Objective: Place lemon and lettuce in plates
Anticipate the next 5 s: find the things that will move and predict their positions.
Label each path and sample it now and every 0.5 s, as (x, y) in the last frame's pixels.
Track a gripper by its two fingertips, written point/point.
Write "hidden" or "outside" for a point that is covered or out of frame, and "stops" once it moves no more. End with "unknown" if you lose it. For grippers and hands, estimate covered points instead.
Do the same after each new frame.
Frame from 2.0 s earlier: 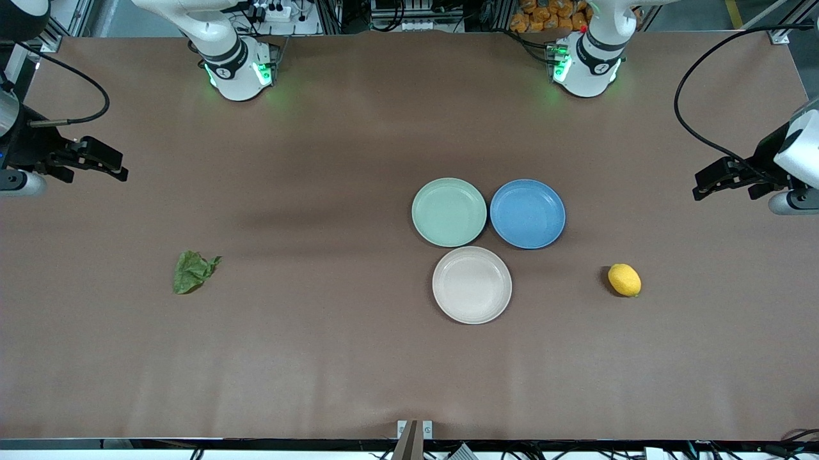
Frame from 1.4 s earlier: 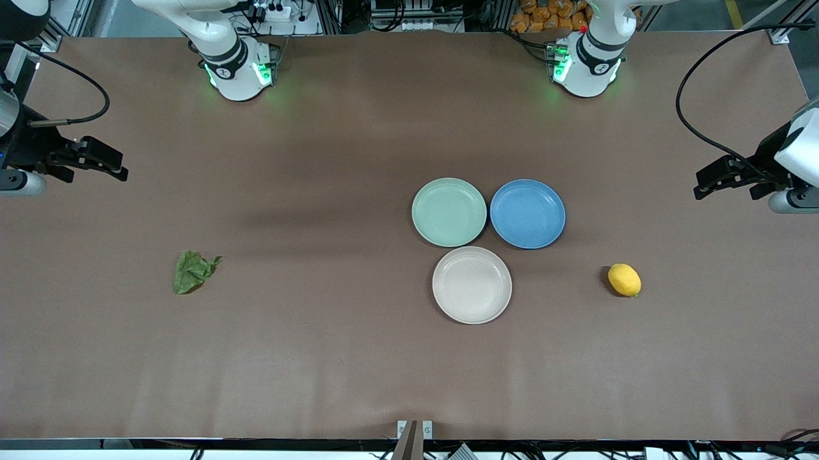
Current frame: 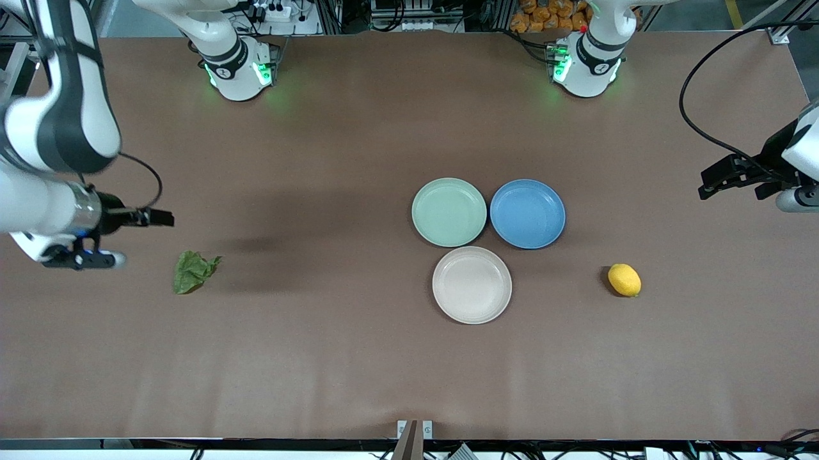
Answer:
green lettuce leaf: (195, 271) (195, 271) (195, 271) (195, 271) (195, 271) (197, 270) (211, 266) (260, 256) (311, 241) (354, 224) (406, 213)
robot's left gripper: (703, 195)/(754, 195) (704, 195)/(755, 195) (704, 195)/(756, 195) (705, 195)/(756, 195) (704, 196)/(755, 195) (703, 197)/(754, 197) (702, 199)/(752, 198) (702, 199)/(752, 198) (702, 199)/(753, 198) (701, 201)/(751, 200) (696, 249)/(740, 245)
robot's right gripper: (130, 220)/(170, 221) (146, 245)/(182, 247) (165, 259)/(197, 263) (166, 259)/(196, 264) (180, 259)/(196, 262) (190, 259)/(190, 259) (201, 253)/(202, 254) (259, 241)/(260, 242) (316, 225)/(317, 226) (361, 208)/(362, 209) (415, 195)/(415, 195)

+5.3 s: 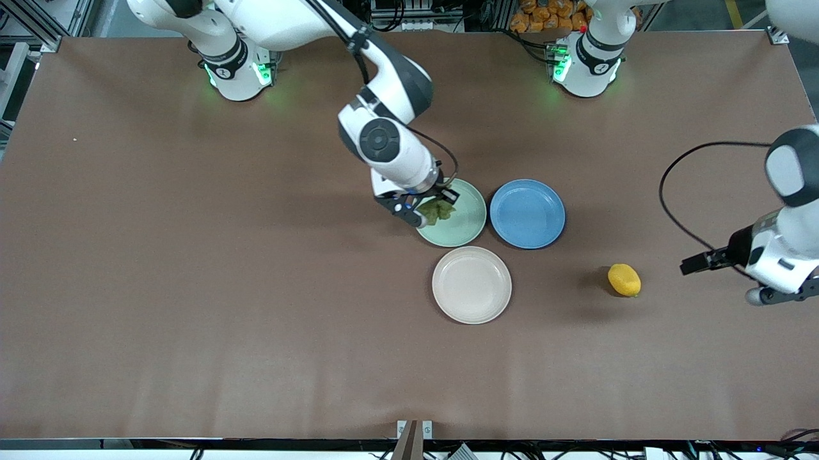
yellow lemon: (624, 280) (624, 280) (624, 280) (624, 280) (624, 280) (615, 288) (553, 287) (483, 284) (477, 290) stops
robot's left gripper: (685, 270)/(724, 262) (634, 291)/(665, 274) (613, 294)/(641, 275) (612, 291)/(639, 274) (615, 288)/(639, 276) (612, 294)/(631, 283) (536, 301)/(557, 290) (473, 287)/(495, 278) (475, 295)/(506, 281) (563, 319)/(592, 297) (601, 278)/(631, 256)
robot's right gripper: (444, 195)/(444, 195) (457, 191)/(463, 195) (420, 181)/(446, 199) (353, 158)/(393, 175) (239, 163)/(285, 173) (97, 164)/(150, 167) (62, 201)/(110, 203) (78, 195)/(125, 198) (81, 201)/(128, 204) (77, 195)/(123, 199) (74, 194)/(121, 197)

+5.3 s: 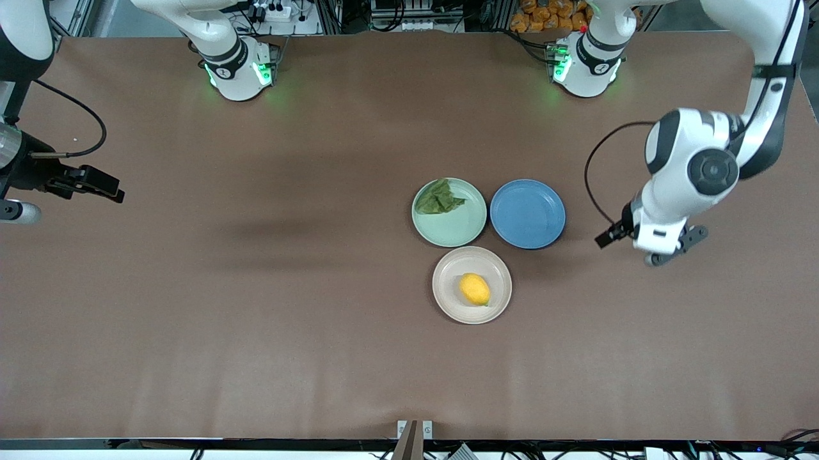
robot's left gripper: (602, 242)/(633, 223) (617, 225)/(650, 208) (652, 231)/(693, 219) (673, 195)/(724, 192) (683, 168)/(737, 168) (671, 161)/(723, 163) (669, 154)/(722, 156) (669, 153)/(722, 154) (669, 152)/(722, 153) (680, 153)/(733, 153) (689, 153)/(741, 152)
robot's right gripper: (74, 194)/(120, 198) (74, 195)/(121, 198) (76, 195)/(122, 198) (84, 194)/(130, 196) (86, 186)/(132, 187) (82, 181)/(129, 183) (62, 186)/(113, 189) (48, 186)/(101, 189) (45, 184)/(98, 187) (48, 180)/(101, 183) (55, 174)/(107, 177)

